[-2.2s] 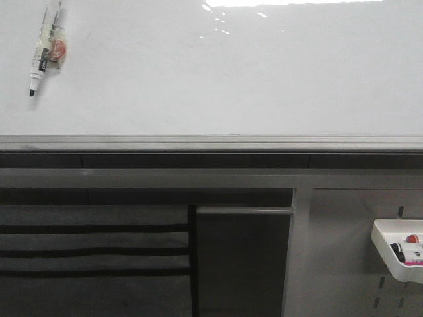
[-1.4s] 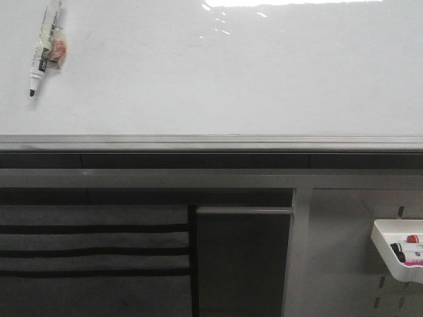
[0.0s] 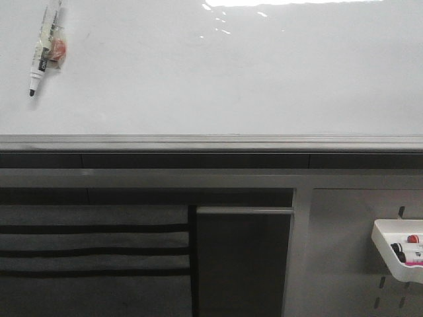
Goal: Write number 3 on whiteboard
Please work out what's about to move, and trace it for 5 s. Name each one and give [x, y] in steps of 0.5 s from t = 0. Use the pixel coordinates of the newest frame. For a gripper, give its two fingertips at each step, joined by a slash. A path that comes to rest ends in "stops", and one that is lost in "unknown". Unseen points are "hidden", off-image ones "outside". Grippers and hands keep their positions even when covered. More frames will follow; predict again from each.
whiteboard marker with taped red magnet: [46, 44] [46, 44] [46, 44] [46, 44] [46, 44] [46, 44] [48, 44] [44, 43] [39, 37] [82, 44] [124, 54]
left gripper: outside outside outside outside outside [60, 69]/[41, 25] [62, 69]/[45, 40] [56, 61]/[47, 44] [37, 66]/[38, 45] [65, 91]/[63, 58] [94, 115]/[92, 69]

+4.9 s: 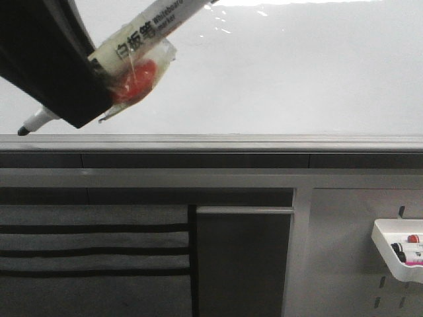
whiteboard marker with taped red magnet: [124, 54] [123, 55] [124, 54] [197, 7] [291, 16] [305, 26] [269, 22] [277, 33] [254, 40] [231, 47] [218, 48]
left gripper: [94, 115]/[93, 69] [93, 116]/[91, 69] [93, 117]/[92, 68] [62, 13]/[59, 0] outside outside outside outside outside [56, 66]/[65, 32] [141, 95]/[142, 61]
right gripper: outside [139, 32]/[165, 32] [147, 32]/[169, 30] outside outside [318, 12]/[334, 17] [279, 9]/[295, 12] [288, 17]/[305, 21] [270, 22]/[286, 25] [251, 28]/[268, 29] [240, 29]/[257, 29]

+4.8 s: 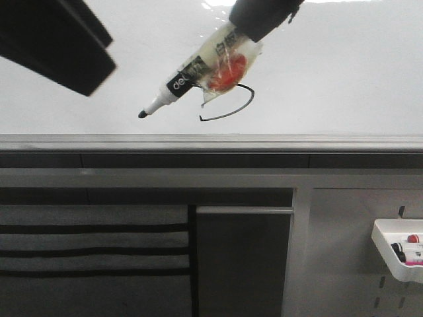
whiteboard marker with taped red magnet: [219, 50] [216, 46] [214, 43] [184, 35] [102, 21] [70, 26] [71, 34] [66, 38] [63, 41] stops
left gripper: [102, 80]/[108, 43] [181, 108]/[177, 78] [183, 97]/[177, 71] [162, 82]/[158, 56] [98, 57]/[97, 24] [73, 57]/[78, 21] [75, 65]/[81, 26] [72, 68]/[74, 27] outside outside outside
right gripper: [242, 30]/[258, 31] [238, 27]/[255, 27] [237, 25]/[254, 26] [239, 0]/[250, 4] outside outside outside outside outside outside outside

